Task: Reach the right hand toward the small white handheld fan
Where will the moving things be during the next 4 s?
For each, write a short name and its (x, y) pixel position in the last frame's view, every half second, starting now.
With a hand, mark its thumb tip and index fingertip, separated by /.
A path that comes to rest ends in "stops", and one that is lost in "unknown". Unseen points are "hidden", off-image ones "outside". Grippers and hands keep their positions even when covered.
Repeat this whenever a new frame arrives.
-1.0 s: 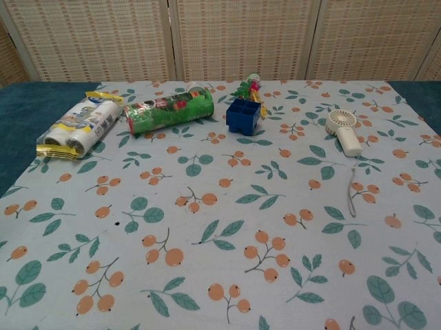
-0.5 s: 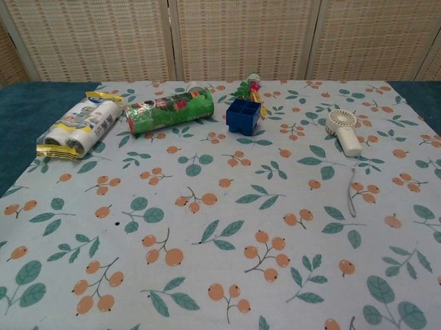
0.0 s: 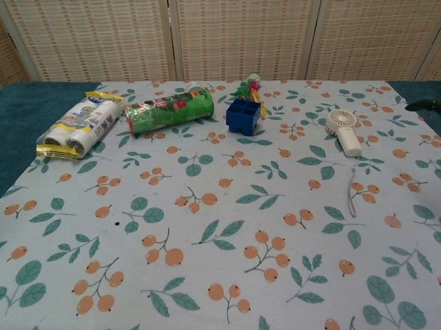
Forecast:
five-fingered robot hand: (440, 135)/(406, 108) (385, 144)/(358, 122) (377, 141)/(355, 121) (373, 142)/(353, 123) (369, 145)/(350, 126) (368, 146)/(349, 126) (367, 147)/(347, 127) (368, 149)/(349, 128) (374, 143)/(352, 122)

